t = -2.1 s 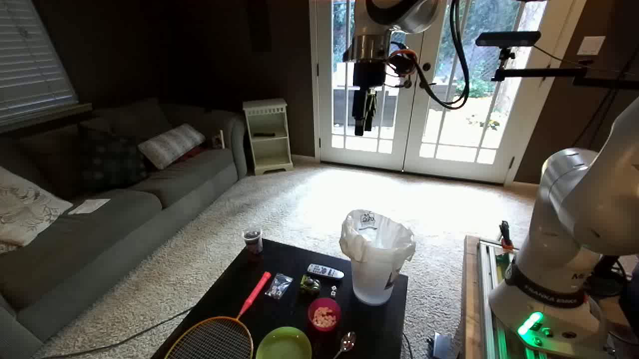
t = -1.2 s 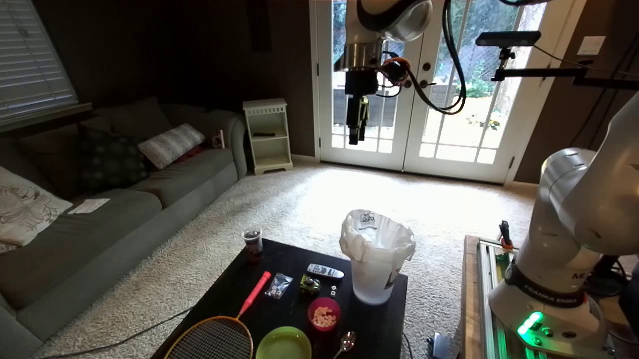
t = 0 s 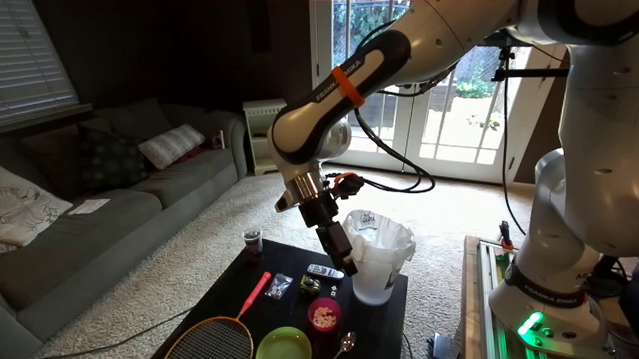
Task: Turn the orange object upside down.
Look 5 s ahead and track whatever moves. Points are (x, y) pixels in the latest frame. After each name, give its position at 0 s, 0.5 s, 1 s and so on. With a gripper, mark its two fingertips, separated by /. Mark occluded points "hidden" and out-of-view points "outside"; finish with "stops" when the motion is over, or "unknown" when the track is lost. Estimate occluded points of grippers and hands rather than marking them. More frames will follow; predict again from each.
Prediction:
gripper: (342, 267)/(353, 273) (342, 266)/(352, 271) (348, 286)/(360, 292) (361, 343)/(375, 351) outside outside outside outside outside outside outside

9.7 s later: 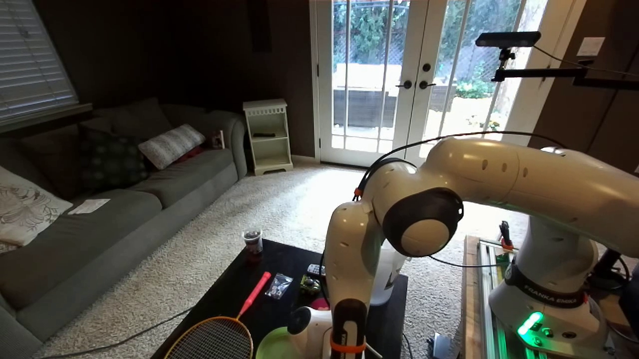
gripper: outside outside outside outside outside outside outside outside outside (364, 355)/outside (360, 347)/outside

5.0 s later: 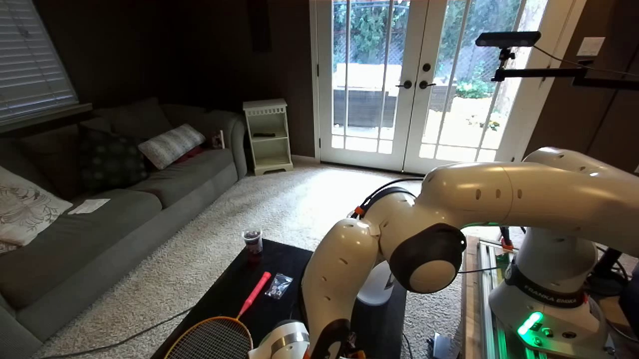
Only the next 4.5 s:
gripper: (360, 347)/outside (359, 348)/outside (358, 348)/outside (353, 342)/outside (341, 349)/outside (341, 355)/outside (353, 348)/outside (359, 331)/outside (367, 329)/outside (370, 333)/outside

